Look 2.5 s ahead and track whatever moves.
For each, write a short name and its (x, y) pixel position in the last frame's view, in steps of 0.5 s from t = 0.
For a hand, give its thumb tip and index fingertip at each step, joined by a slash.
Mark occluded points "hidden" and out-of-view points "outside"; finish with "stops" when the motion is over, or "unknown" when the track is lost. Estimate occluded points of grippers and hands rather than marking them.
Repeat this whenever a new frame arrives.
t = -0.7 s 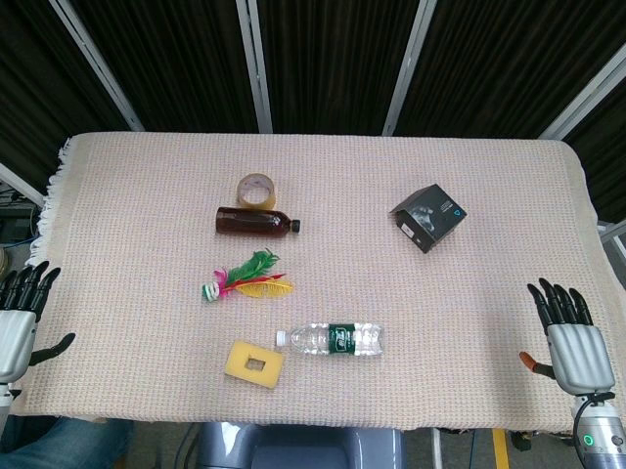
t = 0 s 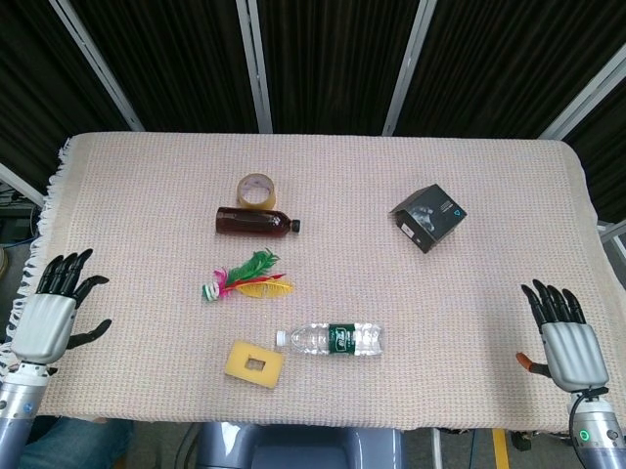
colorful feather shuttlecock: (247, 278) (247, 278) (247, 278) (247, 278) (247, 280) (228, 284)
left hand: (110, 321)/(108, 280) (188, 293)/(187, 272) (237, 294)/(238, 273) (255, 291)/(256, 268) (267, 287)/(265, 276) (250, 289)/(246, 282)
right hand: (517, 354)/(522, 285) (521, 349)/(532, 279) (529, 348)/(542, 278) (524, 354)/(534, 283) stops

